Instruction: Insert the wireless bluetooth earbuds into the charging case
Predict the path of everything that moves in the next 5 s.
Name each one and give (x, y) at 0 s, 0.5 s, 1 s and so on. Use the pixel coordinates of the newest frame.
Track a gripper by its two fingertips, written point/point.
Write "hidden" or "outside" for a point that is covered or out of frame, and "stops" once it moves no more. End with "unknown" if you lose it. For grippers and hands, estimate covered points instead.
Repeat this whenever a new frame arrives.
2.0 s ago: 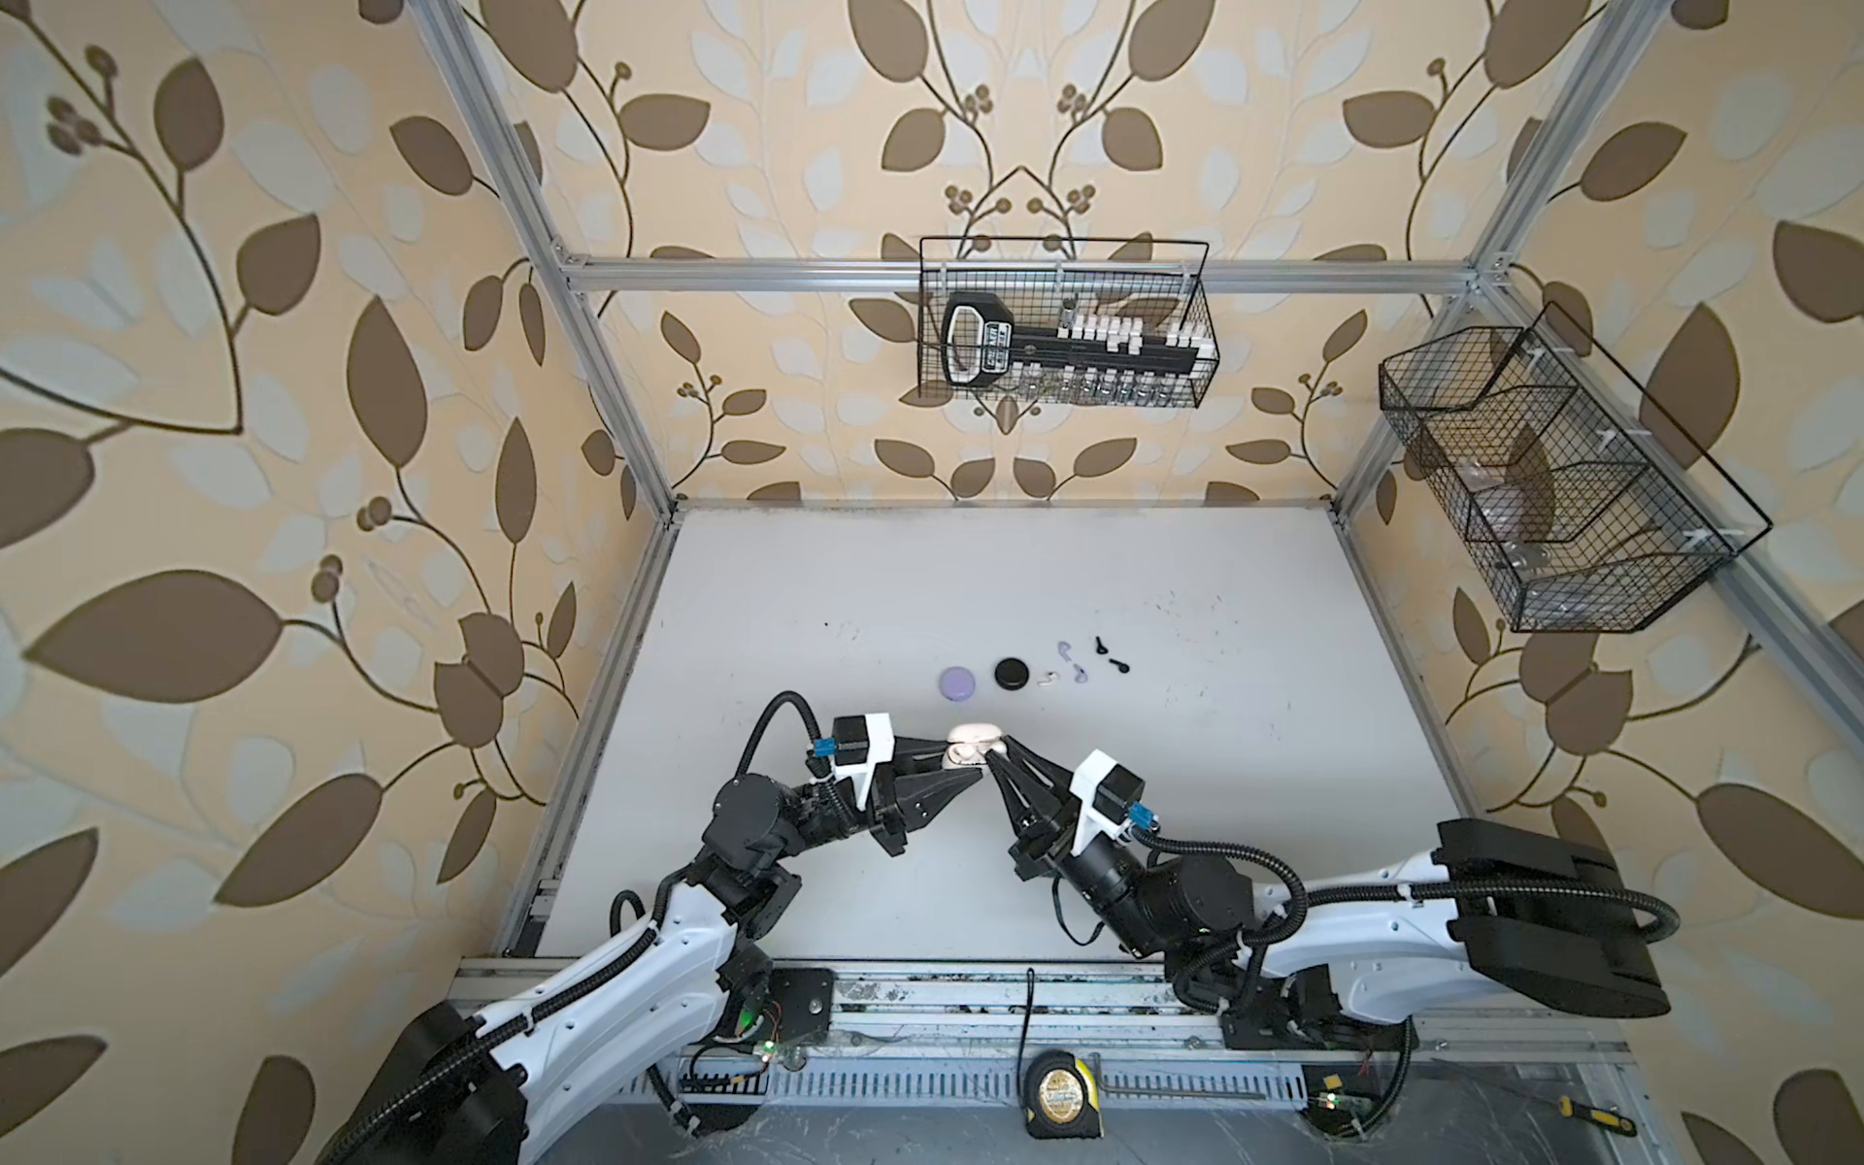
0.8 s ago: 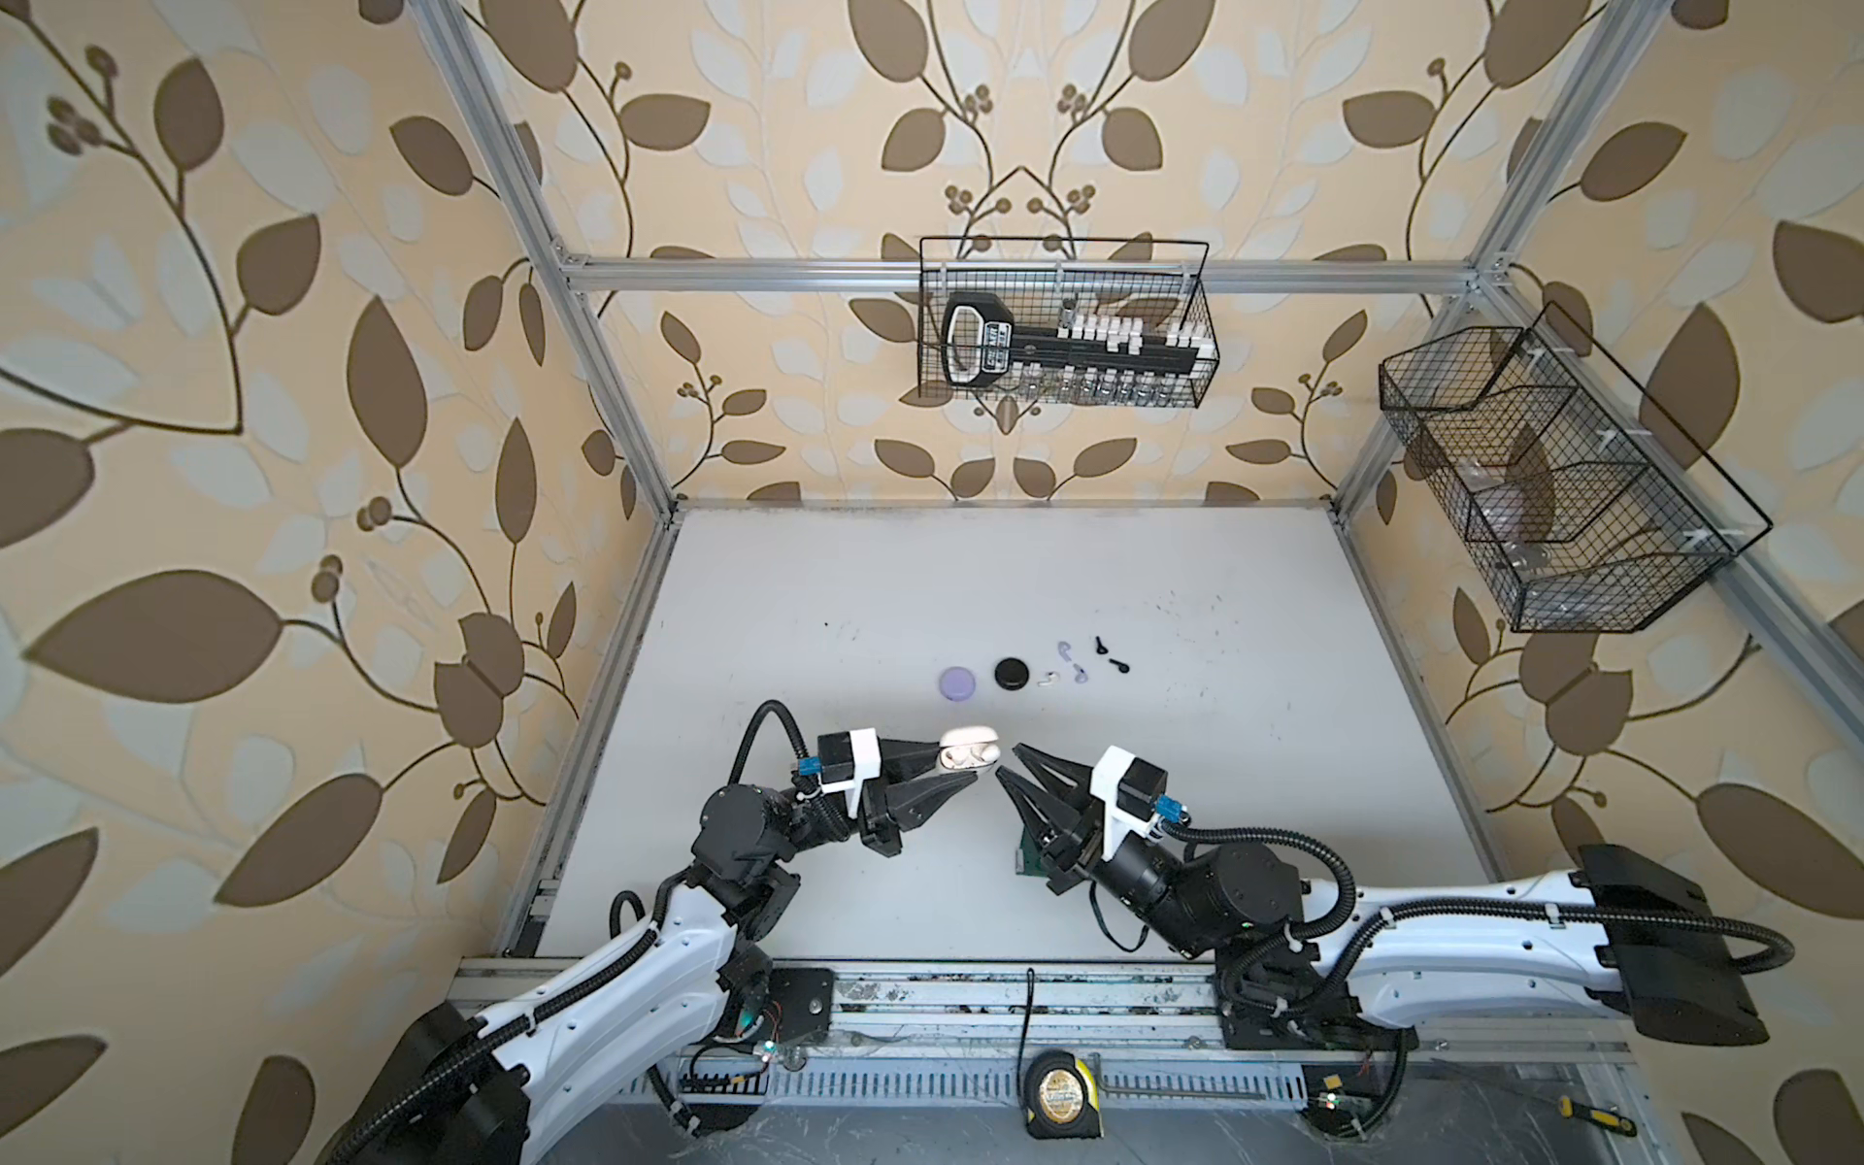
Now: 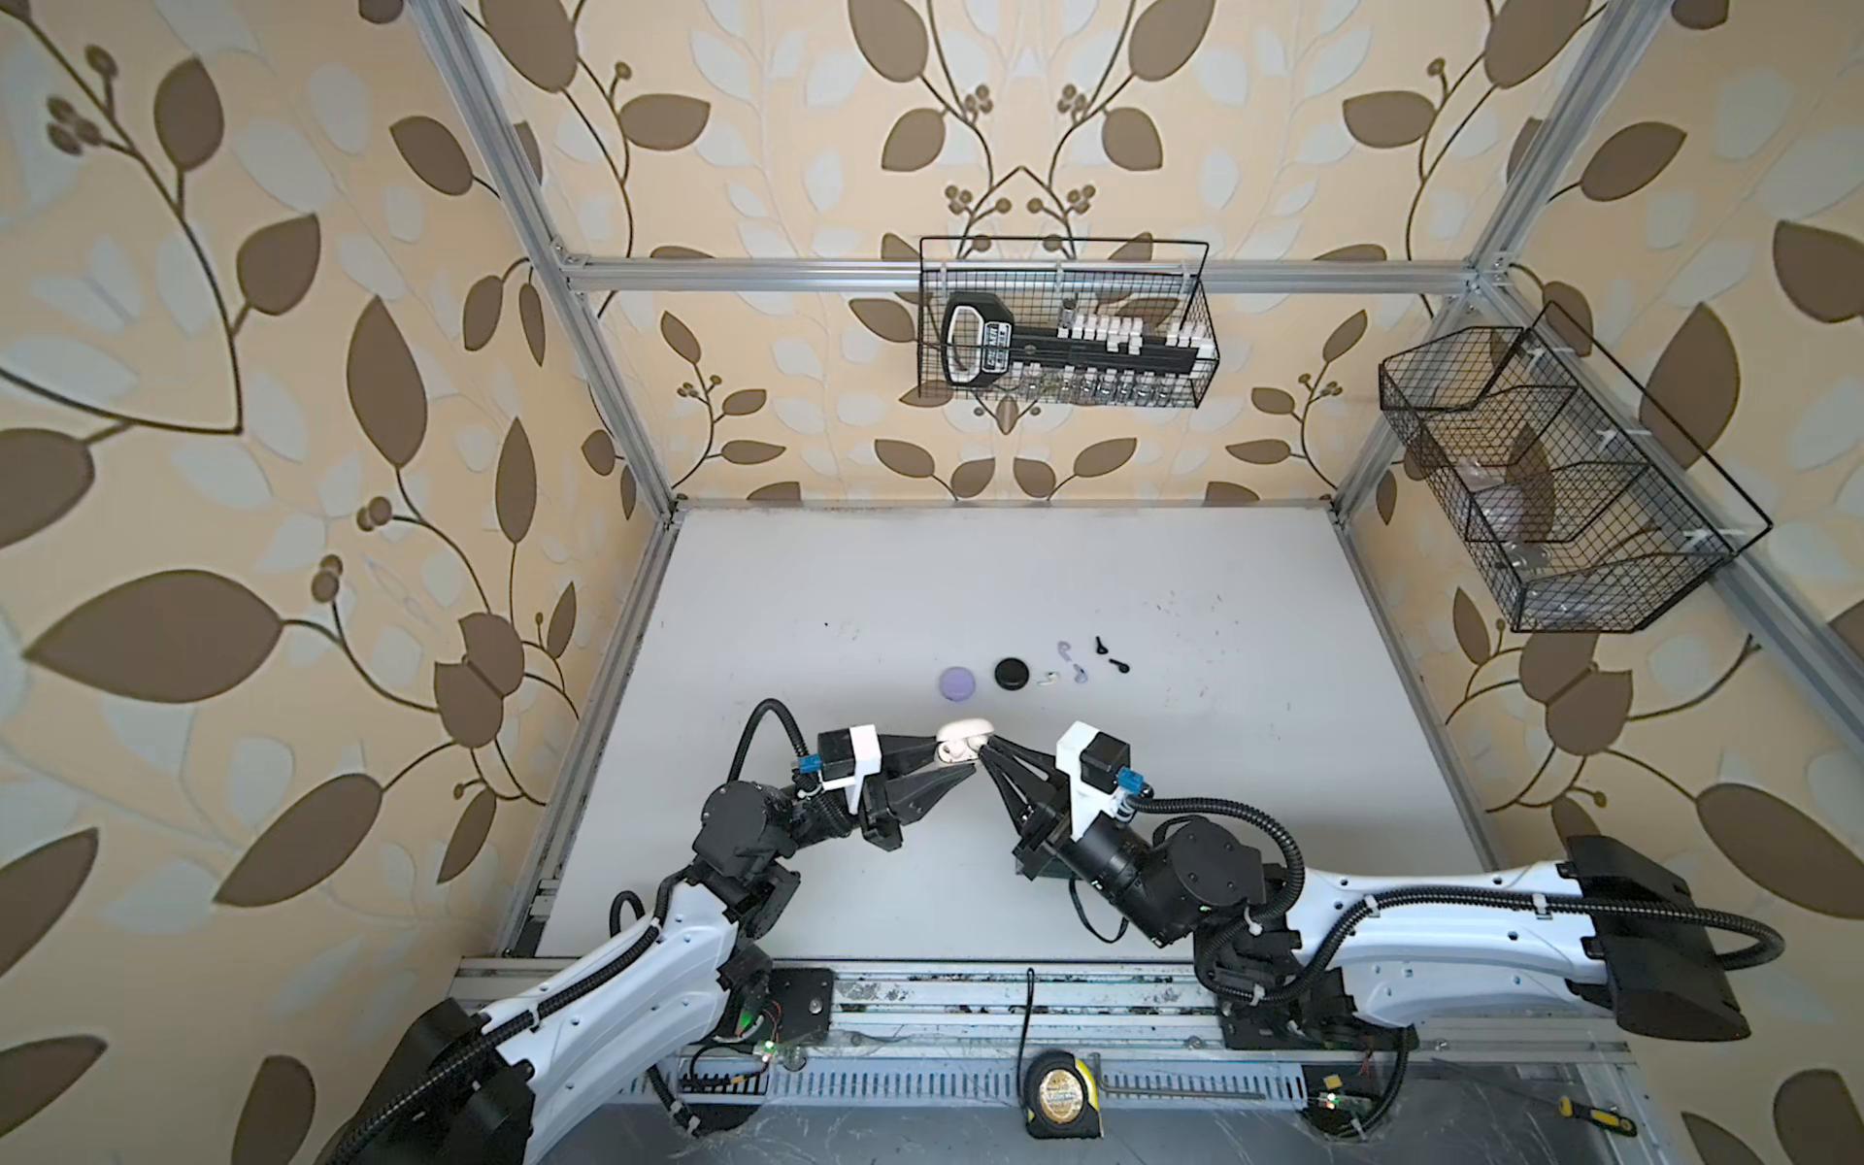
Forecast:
white earbud charging case: (964, 740) (970, 746) (962, 731) (946, 694) (912, 655) (897, 655) stops
robot's left gripper: (966, 743)/(972, 766) (968, 748)/(974, 770) (965, 745)/(972, 767) (950, 707)/(961, 723) (906, 652)/(920, 665) (891, 659)/(905, 672) (892, 662)/(905, 675) stops
robot's right gripper: (980, 751)/(987, 743) (997, 746)/(1012, 732) (1028, 716)/(1048, 701) (1100, 630)/(1125, 632) (1068, 623)/(1088, 632) (1035, 650)/(1059, 652) (1036, 668)/(1063, 666) (1033, 677)/(1064, 673) (1043, 688)/(1070, 684) (1057, 700)/(1083, 697) (1032, 679)/(1059, 678)

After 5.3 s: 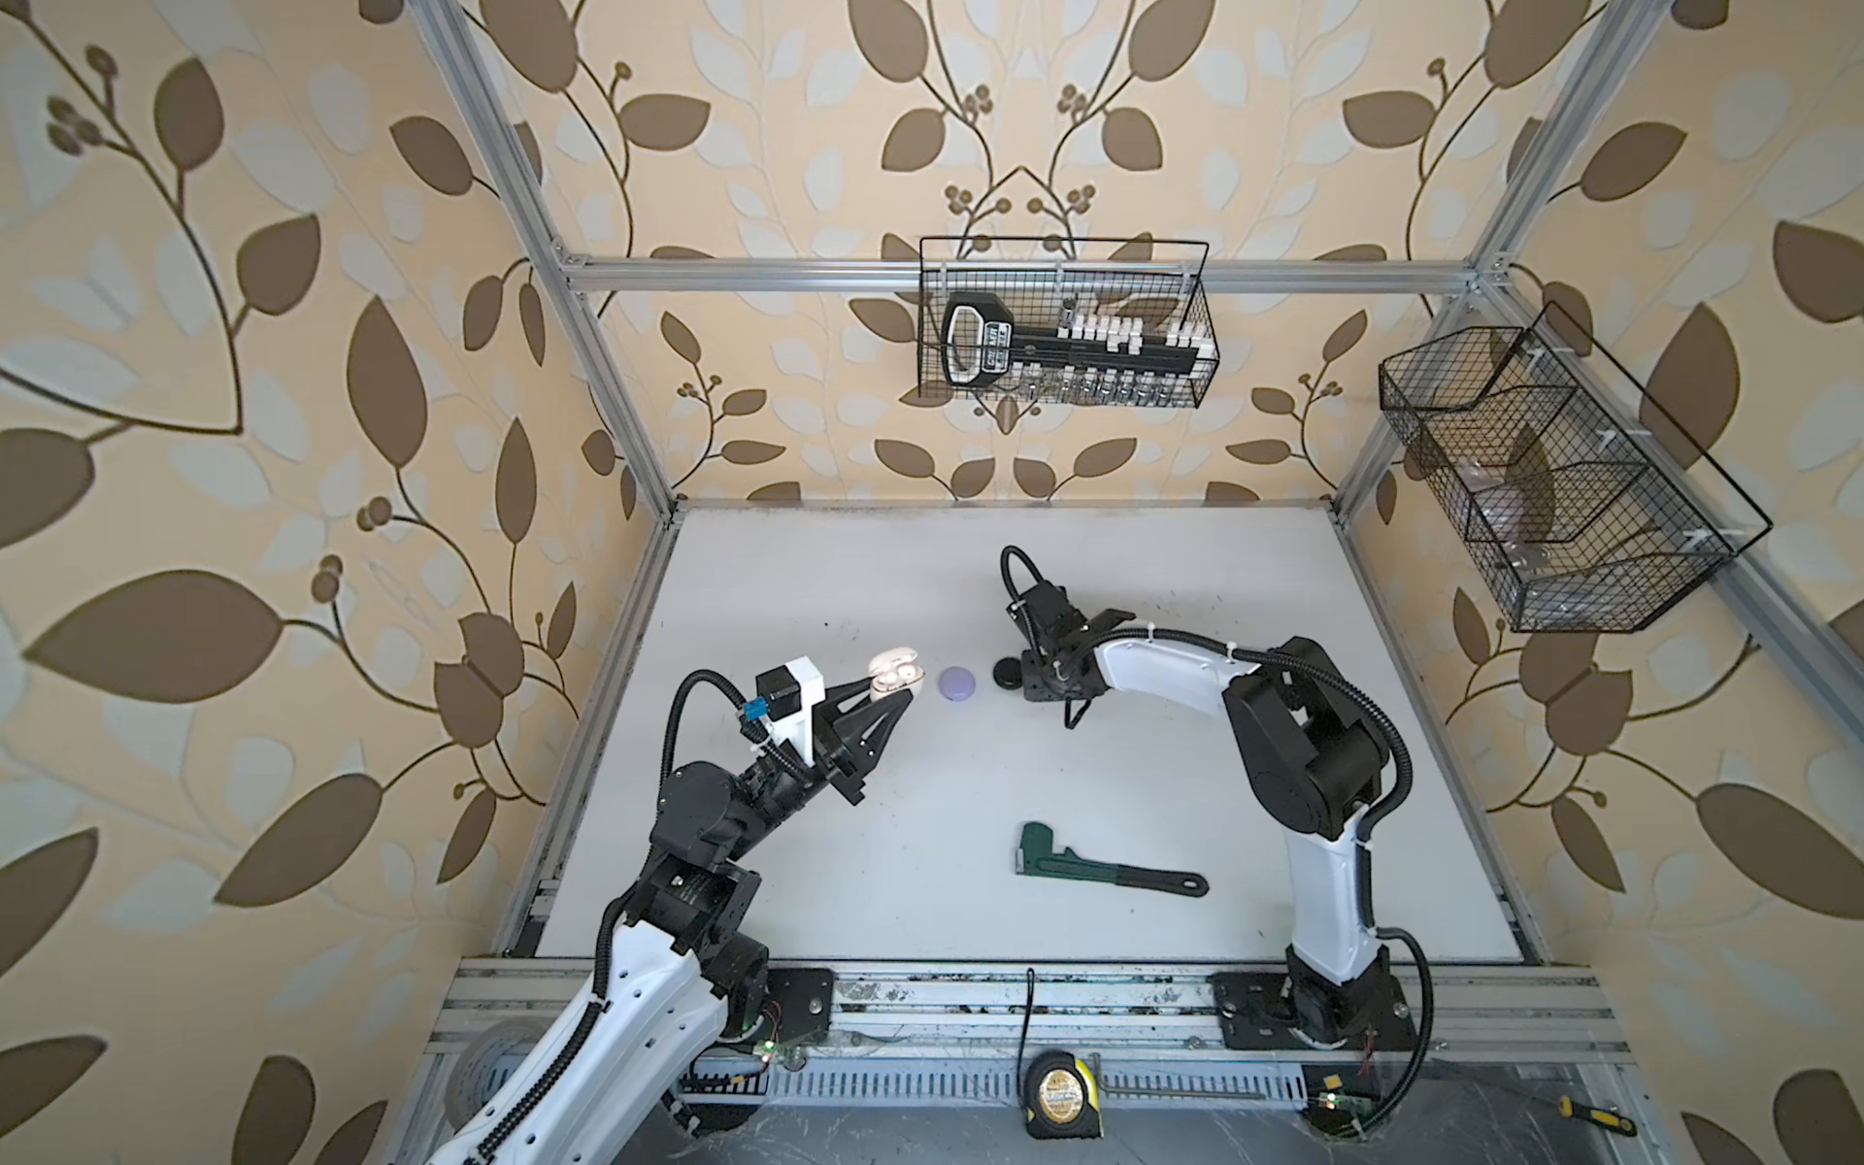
white earbud charging case: (897, 670) (913, 650) (921, 624) (920, 620) (926, 626) (931, 631) (937, 632) (969, 649) (997, 660) (1007, 663) hidden
robot's left gripper: (894, 676)/(906, 690) (920, 661)/(932, 674) (915, 614)/(928, 627) (914, 631)/(927, 643) (919, 635)/(931, 648) (926, 637)/(938, 650) (930, 637)/(942, 650) (959, 652)/(969, 665) (997, 668)/(1006, 683) stops
robot's right gripper: (1039, 682)/(1067, 681) (1039, 680)/(1063, 679) (1038, 676)/(1057, 676) (1039, 672)/(1053, 671) (1040, 673)/(1057, 672) (1044, 674)/(1056, 674) (1059, 686)/(1068, 686) (1106, 638)/(1114, 639) (1081, 651)/(1088, 649) (1012, 672)/(1018, 668) (998, 661)/(1003, 658)

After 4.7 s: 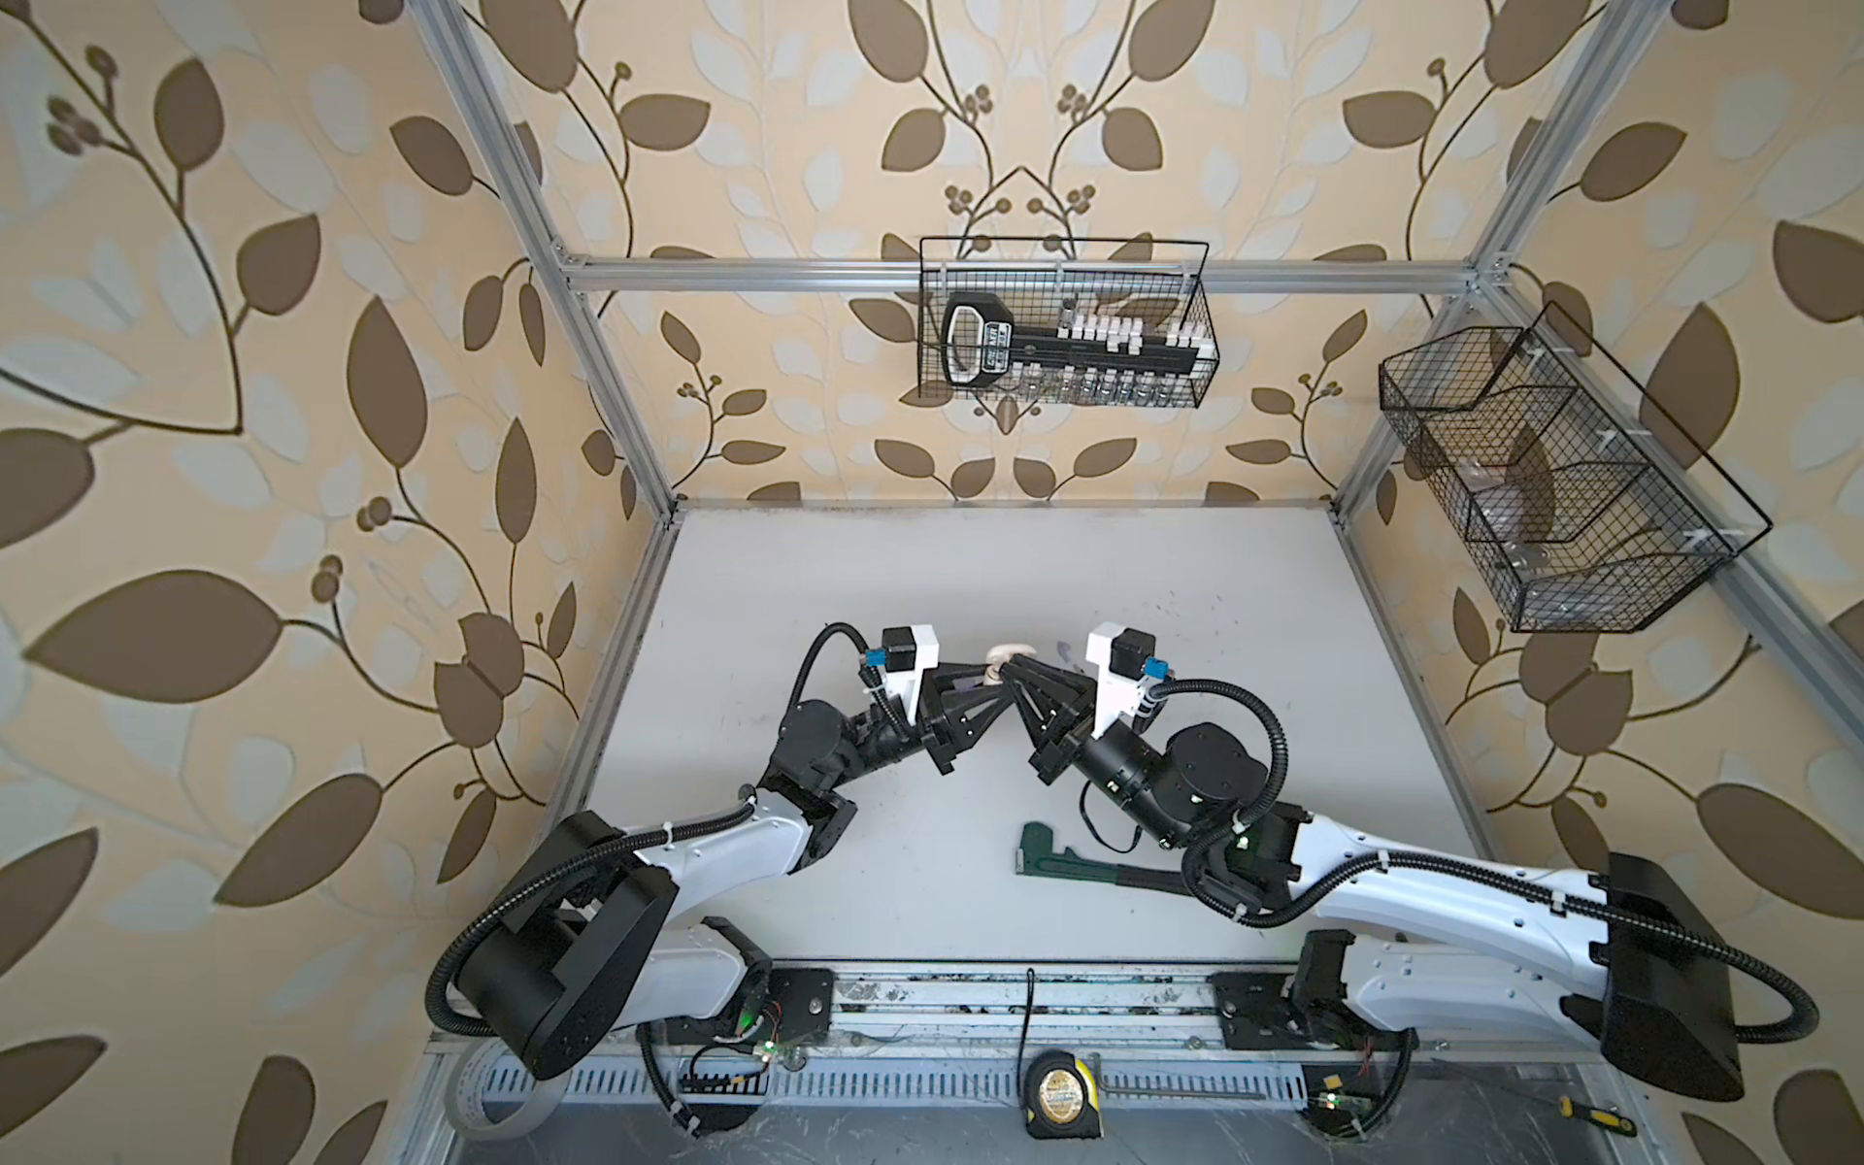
white earbud charging case: (1008, 664) hidden hidden hidden (979, 655) (919, 649) (836, 644) stops
robot's left gripper: (1011, 671)/(1017, 686) (1011, 670)/(1017, 686) (1011, 672)/(1017, 688) (1005, 675)/(1012, 692) (994, 667)/(1003, 682) (882, 629)/(897, 636) (836, 651)/(854, 657) stops
robot's right gripper: (1004, 667)/(1009, 664) (996, 657)/(1000, 653) (984, 652)/(989, 648) (988, 650)/(990, 649) (1033, 638)/(1048, 629) (1046, 629)/(1078, 624) (857, 675)/(889, 661) (853, 693)/(878, 680) (856, 699)/(873, 690) (900, 733)/(908, 727) (949, 800)/(960, 788)

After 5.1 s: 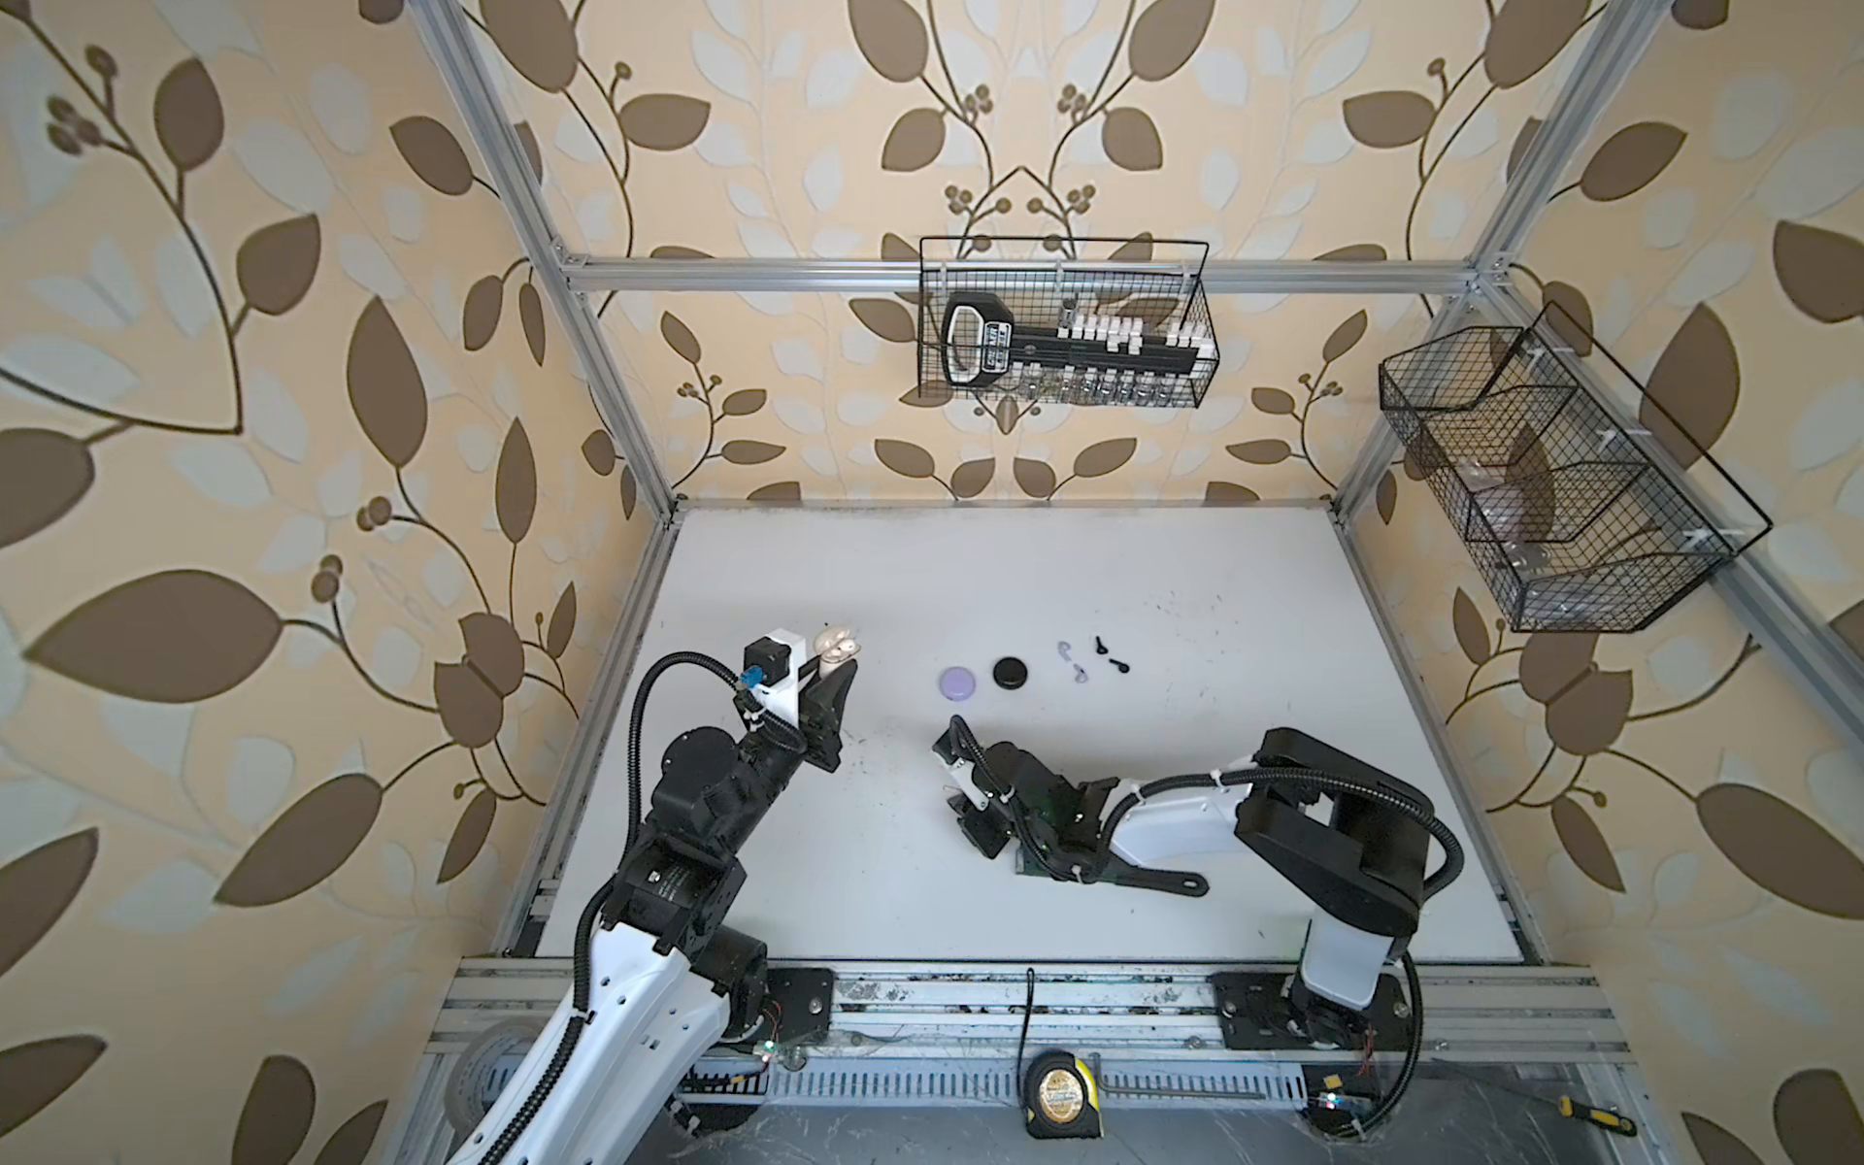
white earbud charging case: (836, 647) (836, 647) (836, 650) (838, 654) (828, 682) (805, 684) stops
robot's left gripper: (834, 656)/(852, 663) (834, 656)/(851, 663) (833, 655)/(851, 663) (839, 659)/(857, 668) (829, 690)/(846, 697) (804, 695)/(821, 699) stops
robot's right gripper: (952, 803)/(966, 787) (964, 798)/(981, 780) (990, 769)/(1007, 755) (996, 738)/(1031, 727) (964, 745)/(1008, 733) (968, 767)/(1004, 751) (964, 768)/(999, 752) (966, 774)/(1001, 757) (961, 775)/(995, 759) (958, 777)/(981, 765) (958, 777)/(979, 767)

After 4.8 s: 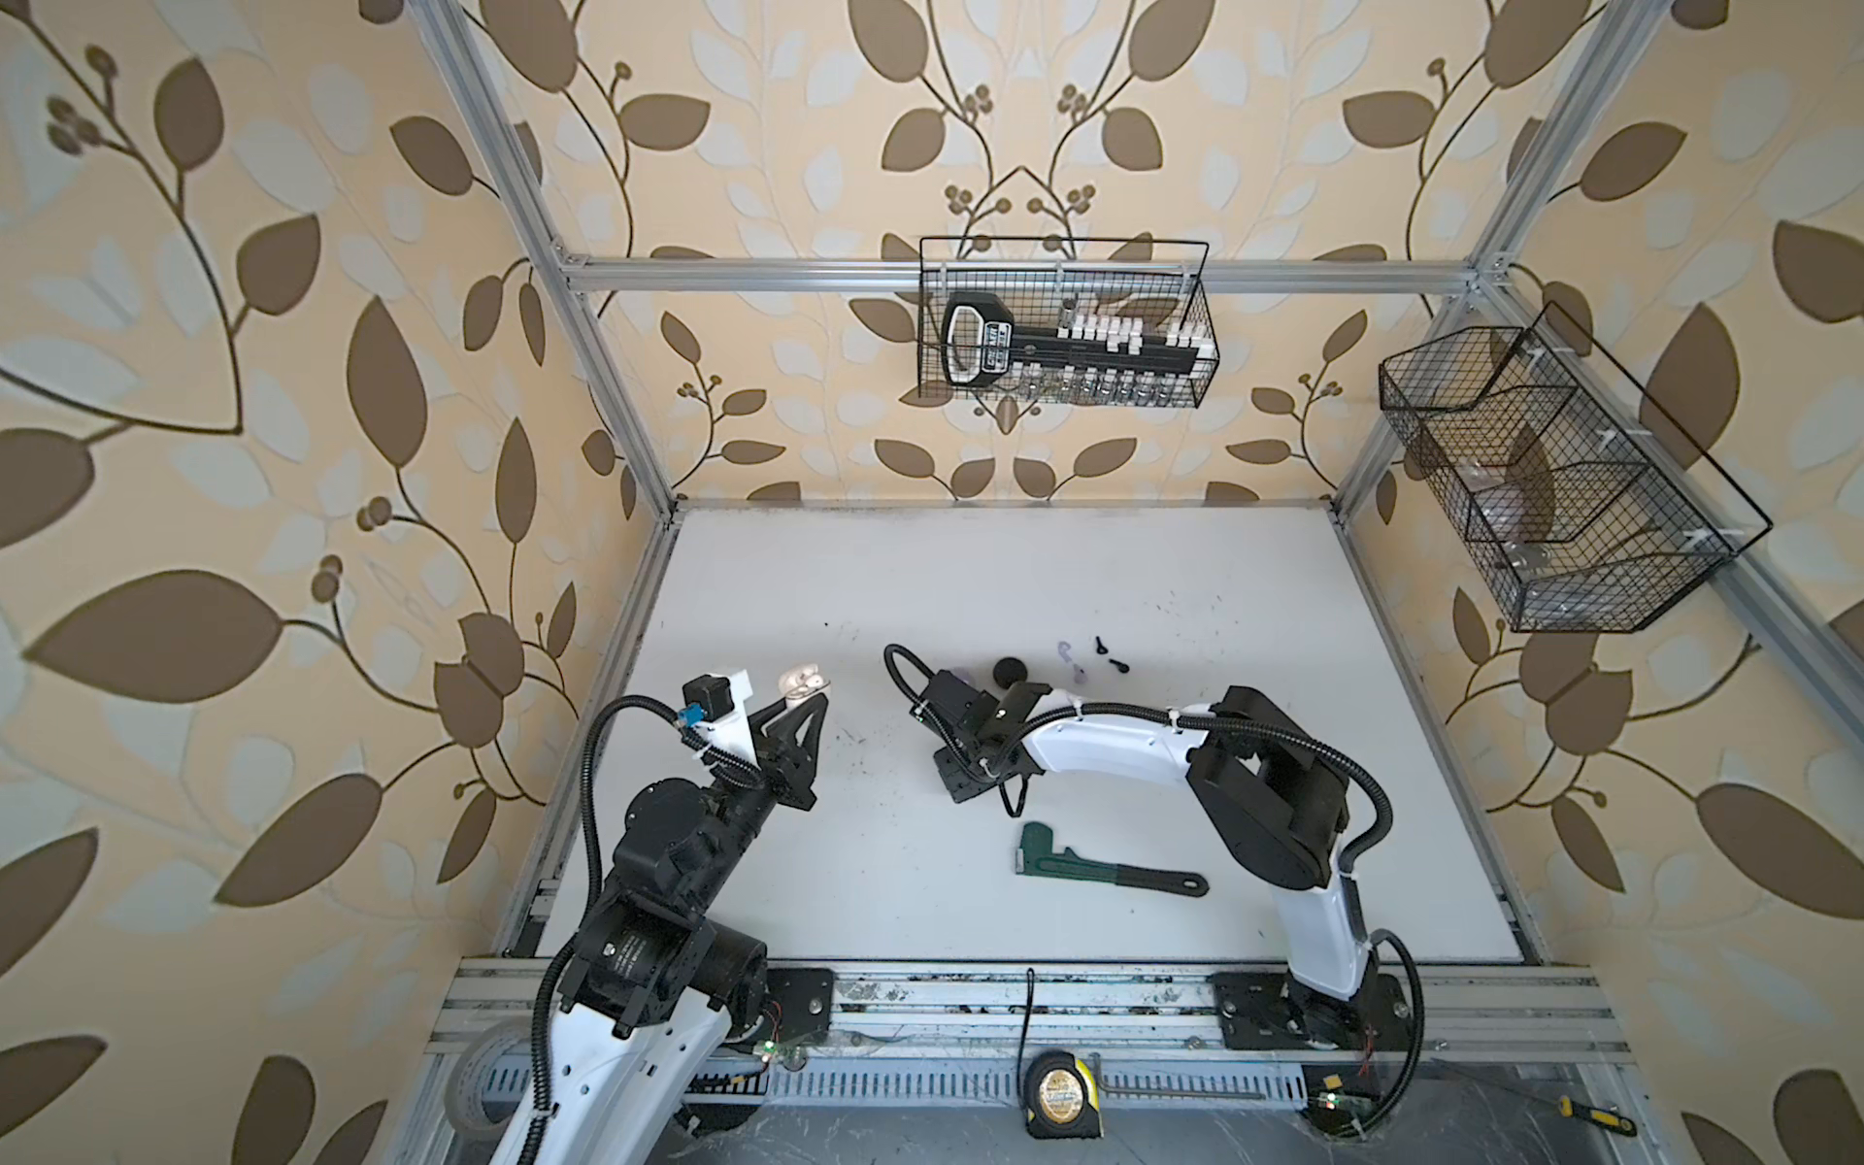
white earbud charging case: (801, 684) (801, 684) (801, 684) (811, 684) (850, 684) (900, 690) (923, 710) (940, 725) stops
robot's left gripper: (806, 695)/(822, 698) (806, 695)/(822, 698) (806, 695)/(822, 698) (811, 695)/(827, 698) (856, 696)/(871, 702) (901, 700)/(912, 711) (952, 738)/(961, 756) (944, 733)/(954, 750) stops
robot's right gripper: (958, 777)/(980, 766) (957, 777)/(976, 768) (958, 779)/(973, 771) (964, 782)/(975, 777) (1008, 736)/(1017, 734) (1053, 673)/(1063, 671) (962, 718)/(972, 710) (943, 724)/(953, 717) stops

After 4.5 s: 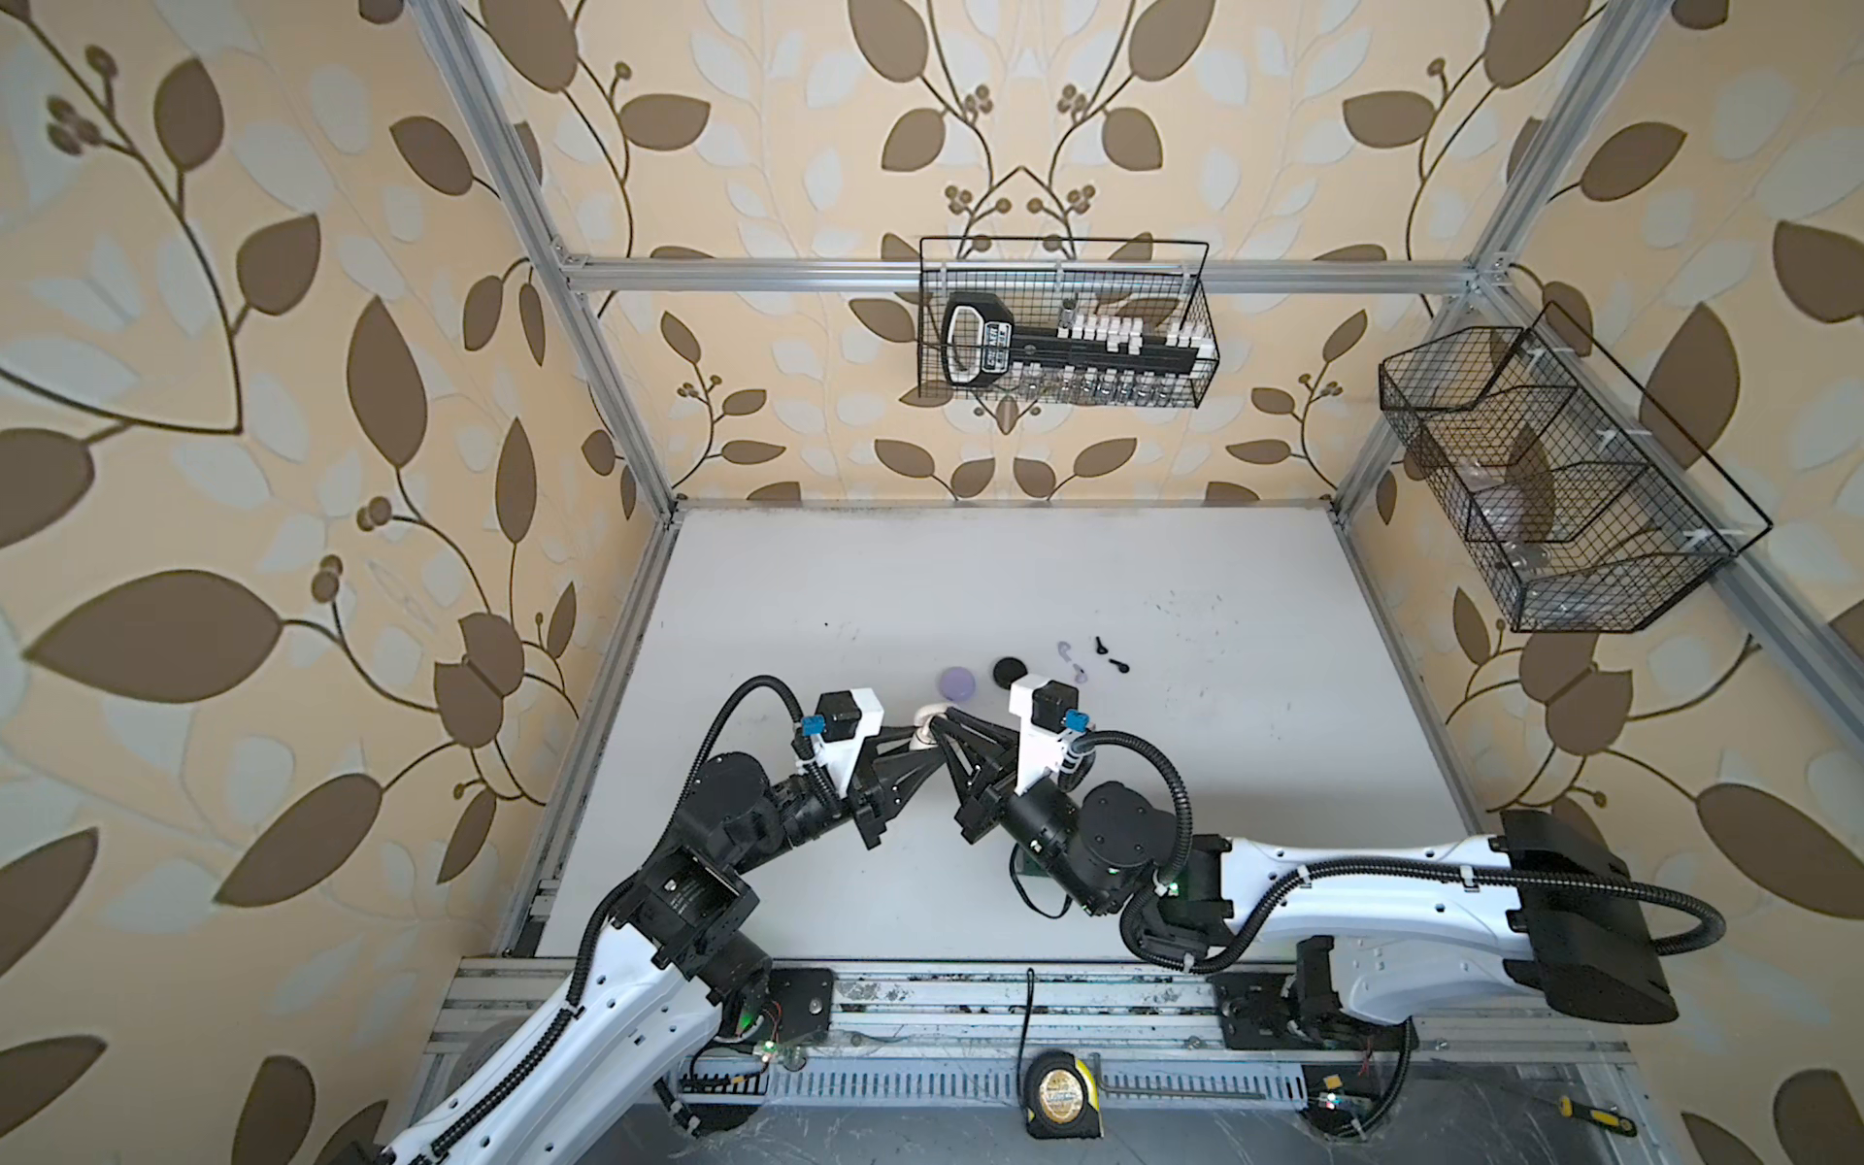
white earbud charging case: (929, 725) (928, 728) (927, 730) (933, 740) (945, 754) (950, 760) (952, 772) (920, 687) hidden hidden hidden
white earbud: (929, 725) (925, 726) (922, 728) (932, 740) (951, 761) (958, 769) hidden hidden hidden hidden hidden
robot's left gripper: (937, 733)/(947, 749) (933, 731)/(944, 748) (935, 734)/(946, 750) (937, 744)/(947, 762) (947, 763)/(954, 784) (949, 766)/(955, 787) (950, 765)/(957, 786) (915, 692)/(928, 697) (857, 677)/(870, 674) stops
robot's right gripper: (935, 721)/(943, 717) (934, 722)/(945, 717) (924, 722)/(935, 717) (949, 731)/(972, 714) (1008, 688)/(1031, 676) (953, 736)/(972, 720) (951, 747)/(968, 727) (1062, 686)/(1089, 659) (1075, 616)/(1097, 605) (1049, 634)/(1078, 620) (1003, 687)/(1031, 657)

